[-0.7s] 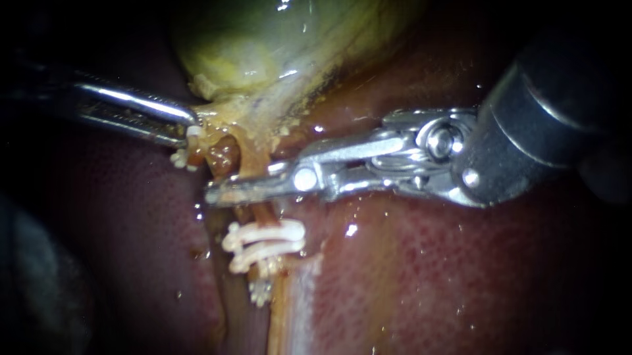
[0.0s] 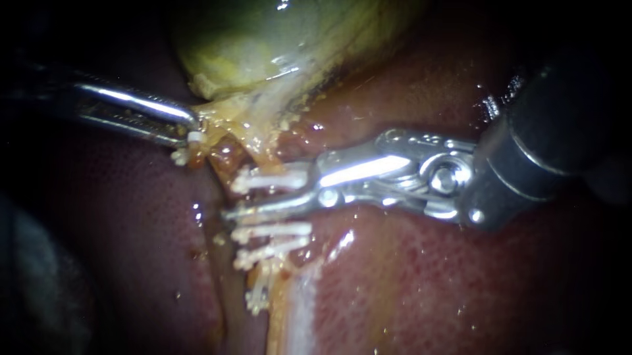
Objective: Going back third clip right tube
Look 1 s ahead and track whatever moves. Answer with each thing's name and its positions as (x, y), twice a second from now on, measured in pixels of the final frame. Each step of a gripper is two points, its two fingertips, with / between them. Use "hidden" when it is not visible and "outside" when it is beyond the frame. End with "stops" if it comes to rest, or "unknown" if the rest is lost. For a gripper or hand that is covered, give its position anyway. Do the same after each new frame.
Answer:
right gripper: (235, 174)/(223, 216) (285, 158)/(278, 211) (367, 163)/(369, 228)

